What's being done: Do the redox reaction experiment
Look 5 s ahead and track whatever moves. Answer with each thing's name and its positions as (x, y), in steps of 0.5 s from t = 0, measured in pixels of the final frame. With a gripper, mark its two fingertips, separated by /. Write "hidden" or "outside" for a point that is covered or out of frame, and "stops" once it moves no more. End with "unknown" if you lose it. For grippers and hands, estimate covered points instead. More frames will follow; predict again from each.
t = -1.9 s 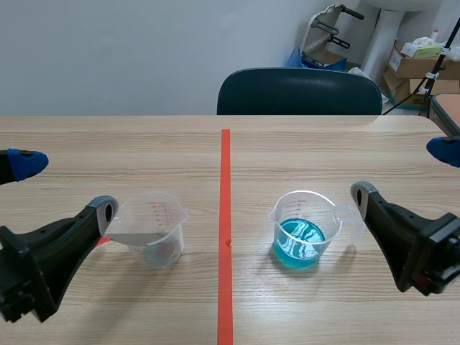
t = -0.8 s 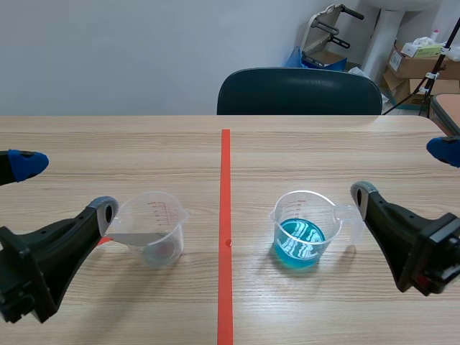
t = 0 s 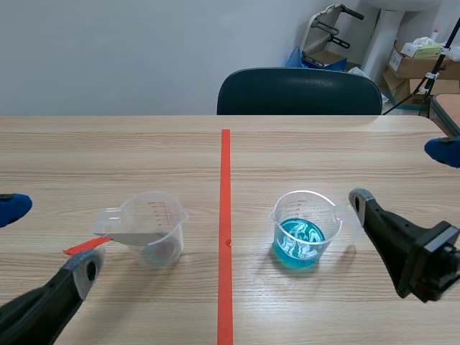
metal strip with red tape tab: (125, 241) (125, 241) (125, 241) (125, 241) (125, 241) (125, 241) (125, 241) (125, 241) (125, 240) (121, 231) (113, 199)
robot's left gripper: (24, 207)/(87, 249) outside/(57, 321) outside/(34, 330) outside outside/(45, 339) outside/(44, 338) outside/(46, 343) outside/(46, 343) outside/(46, 340) outside/(42, 336) outside/(42, 336)
robot's right gripper: (366, 191)/(437, 149) (346, 200)/(415, 136) (338, 220)/(400, 148) (269, 264)/(313, 167) (197, 281)/(231, 172) (139, 292)/(171, 189) (87, 292)/(117, 197) (76, 276)/(99, 206) (82, 262)/(90, 238) (79, 230)/(79, 227) (68, 172)/(70, 170)

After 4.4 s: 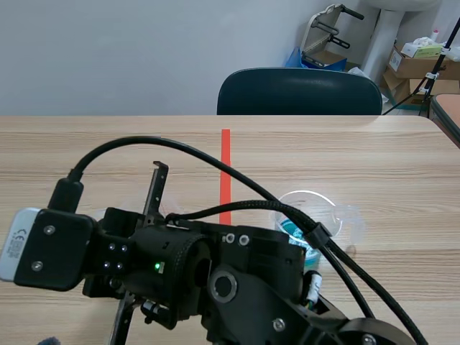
metal strip with red tape tab: (123, 237) (115, 205) (107, 173) (98, 142) (93, 138) (90, 138) (89, 138) (90, 138) (90, 137) (88, 136) (87, 135)
robot's right gripper: (82, 242)/(82, 240) (66, 182)/(67, 180) (71, 143)/(73, 141) (59, 86)/(61, 84) (53, 75)/(55, 73) (53, 79)/(55, 77) (53, 79)/(55, 77) (53, 79)/(55, 77) (53, 79)/(55, 77) (52, 78)/(54, 76) (49, 75)/(50, 73)

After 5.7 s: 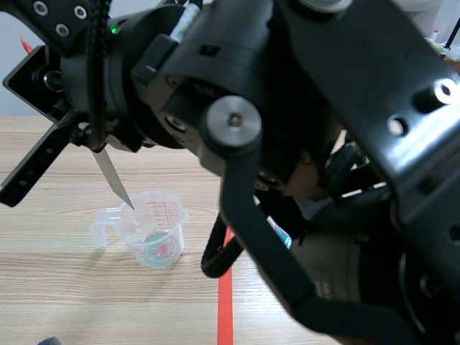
metal strip with red tape tab: (86, 134) (86, 135) (93, 129) (177, 119) (267, 108) (296, 109) (324, 109) (325, 121) (325, 128) stops
robot's right gripper: (49, 75)/(50, 73) (46, 79)/(47, 77) (47, 70)/(49, 67) (157, 61)/(159, 58) (259, 45)/(260, 43) (314, 27)/(315, 25) (326, 46)/(327, 44) (324, 61)/(325, 60) stops

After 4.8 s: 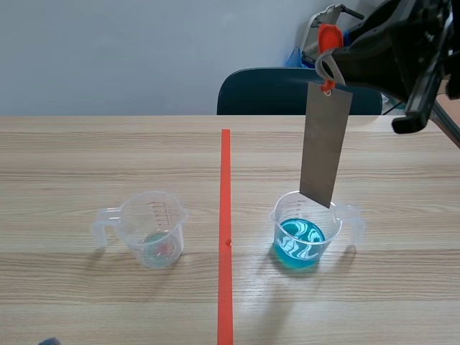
robot's left gripper: outside/(42, 337) outside/(42, 337) outside/(42, 337) outside/(42, 337) outside/(42, 337) outside/(42, 337) outside/(33, 322) (59, 210)/(59, 210) (123, 166)/(123, 166) (174, 159)/(174, 159) (215, 174)/(215, 174)

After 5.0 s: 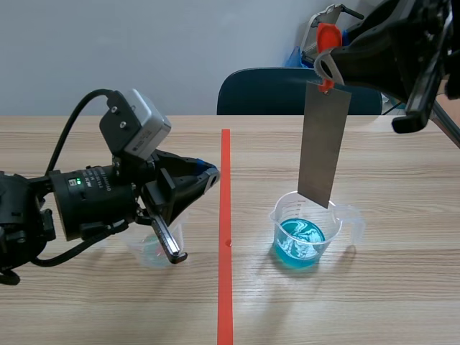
robot's left gripper: (215, 174)/(215, 174) (258, 180)/(258, 180) (264, 178)/(264, 178) (265, 177)/(265, 177) (243, 190)/(243, 190) (211, 193)/(211, 193) (204, 178)/(221, 198) (187, 177)/(229, 227) stops

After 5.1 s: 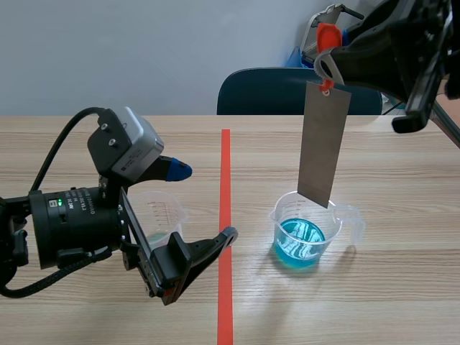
metal strip with red tape tab: (323, 128) (323, 128) (323, 128) (323, 128) (323, 128) (323, 127) (325, 132) (326, 142) (316, 164) (308, 188) (297, 207)
robot's right gripper: (323, 64)/(324, 62) (323, 64)/(324, 62) (323, 64)/(324, 62) (323, 64)/(324, 62) (323, 64)/(324, 62) (324, 64)/(325, 62) (325, 58)/(326, 57) (330, 85)/(332, 84) (324, 110)/(325, 109) (306, 142)/(307, 140) (294, 176)/(294, 174)

